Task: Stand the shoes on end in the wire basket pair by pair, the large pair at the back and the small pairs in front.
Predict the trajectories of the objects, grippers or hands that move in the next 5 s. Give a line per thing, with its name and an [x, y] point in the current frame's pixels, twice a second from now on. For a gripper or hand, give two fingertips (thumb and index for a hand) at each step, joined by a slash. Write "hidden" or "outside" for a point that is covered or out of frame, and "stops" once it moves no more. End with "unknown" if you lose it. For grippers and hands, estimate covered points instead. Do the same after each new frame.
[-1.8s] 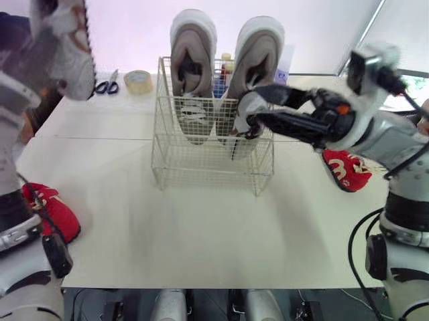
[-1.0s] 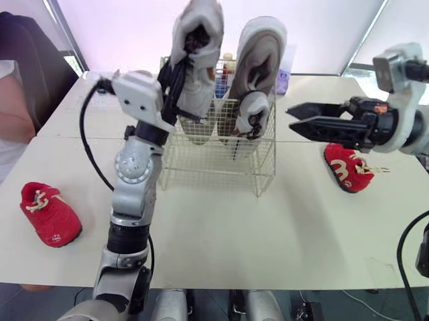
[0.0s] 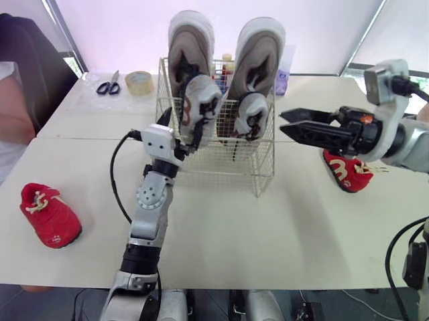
small white shoe: [200, 112] [203, 124] [205, 124] [206, 124] [205, 125] [202, 125] [200, 125] [193, 125] stops
small red shoe: [347, 167] [349, 167] [350, 168] [351, 168] [350, 167] [347, 166] [345, 164] [368, 71] [314, 79] [263, 132] [250, 114]
small red shoe: [51, 215] [52, 214] [54, 213] [55, 213] [55, 214] [53, 215] [52, 217] [47, 222] stops
large grey sneaker: [192, 76] [192, 76] [194, 76] [195, 76] [194, 76] [191, 77] [188, 78] [180, 78] [178, 77] [181, 76] [182, 76]
left gripper: [172, 107]/[203, 118] [170, 117]/[201, 126] [174, 139]/[198, 156] [178, 161]/[196, 187] [185, 174]/[200, 204] [194, 181]/[208, 213] [203, 189]/[217, 221] [180, 144]/[189, 166] [177, 128]/[182, 139] [191, 134]/[200, 143] [194, 117]/[205, 122]
right gripper: [279, 115]/[279, 128] [273, 117]/[271, 130] [305, 119]/[295, 130] [337, 120]/[318, 130] [349, 131]/[329, 139] [350, 149]/[330, 153] [350, 166]/[331, 168] outside [285, 137]/[280, 151] [283, 143]/[277, 157] [278, 130]/[278, 139]

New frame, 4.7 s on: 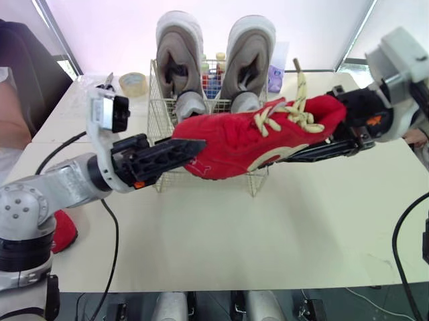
small red shoe: [258, 138] [245, 98] [232, 59] [231, 42] [240, 52] [257, 64] [275, 99] [259, 139] [252, 149] [248, 151] [243, 153]
left gripper: [196, 134]/[207, 143] [193, 105]/[203, 108] [191, 76]/[199, 72] [194, 68]/[202, 61] [202, 81]/[212, 79] [196, 109]/[208, 116] [181, 153]/[190, 165] [163, 153]/[172, 164] [114, 157]/[124, 166] [58, 163]/[69, 168] [1, 169]/[13, 171]
right gripper: [282, 147]/[276, 161] [276, 119]/[279, 124] [271, 91]/[282, 87] [263, 69]/[276, 52] [255, 56]/[261, 34] [269, 58]/[273, 55] [286, 88]/[288, 100] [270, 127]/[270, 139] [243, 132]/[248, 155] [213, 129]/[225, 167] [184, 125]/[202, 178]
human hand on the right: [403, 136]/[408, 144] outside outside outside [396, 118]/[395, 126] outside outside outside outside outside [404, 148]/[418, 165]

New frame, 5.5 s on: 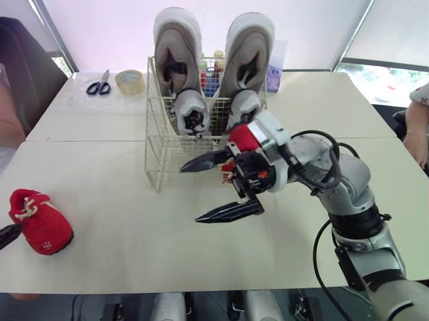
small red shoe: [41, 221] [42, 221] [16, 203] [72, 40] [133, 88] [182, 129] [183, 135] [184, 136] [184, 136] [188, 145] [190, 151]
left gripper: [13, 225]/[23, 226] [32, 221]/[42, 218] [9, 211]/[15, 205] [51, 32]/[66, 30] [113, 82]/[126, 88] [163, 124]/[175, 138] [165, 129]/[181, 149] [161, 125]/[182, 152] [157, 120]/[183, 156] [162, 126]/[186, 162] [166, 130]/[188, 166]
right gripper: [179, 171]/[194, 220] [194, 175]/[212, 224] [198, 167]/[210, 213] [240, 89]/[253, 120] [263, 109]/[270, 134] [281, 125]/[282, 145] [273, 126]/[272, 144] [269, 128]/[266, 146] [264, 131]/[261, 148] stops

